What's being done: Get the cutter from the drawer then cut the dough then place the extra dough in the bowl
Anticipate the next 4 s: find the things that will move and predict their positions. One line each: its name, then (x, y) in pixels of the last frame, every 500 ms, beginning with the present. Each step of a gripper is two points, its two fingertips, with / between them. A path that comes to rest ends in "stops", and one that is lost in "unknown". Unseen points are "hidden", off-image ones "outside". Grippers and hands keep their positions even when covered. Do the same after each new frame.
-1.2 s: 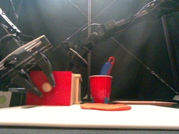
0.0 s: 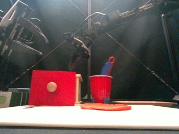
round metal cutter: hidden hidden hidden hidden hidden hidden hidden (93, 56) (123, 75)
robot's left gripper: (37, 55)/(45, 37) (31, 61)/(37, 44) (30, 64)/(35, 47) (30, 64)/(35, 48) (30, 65)/(35, 50) (30, 66)/(36, 50) (33, 64)/(38, 49) (34, 63)/(39, 49) (35, 63)/(40, 49)
robot's right gripper: (69, 64)/(69, 64) (63, 52)/(66, 58) (60, 54)/(64, 60) (59, 62)/(63, 68) (58, 72)/(63, 76) (59, 74)/(62, 76) (65, 43)/(67, 48) (98, 40)/(99, 46) (128, 58)/(127, 64)

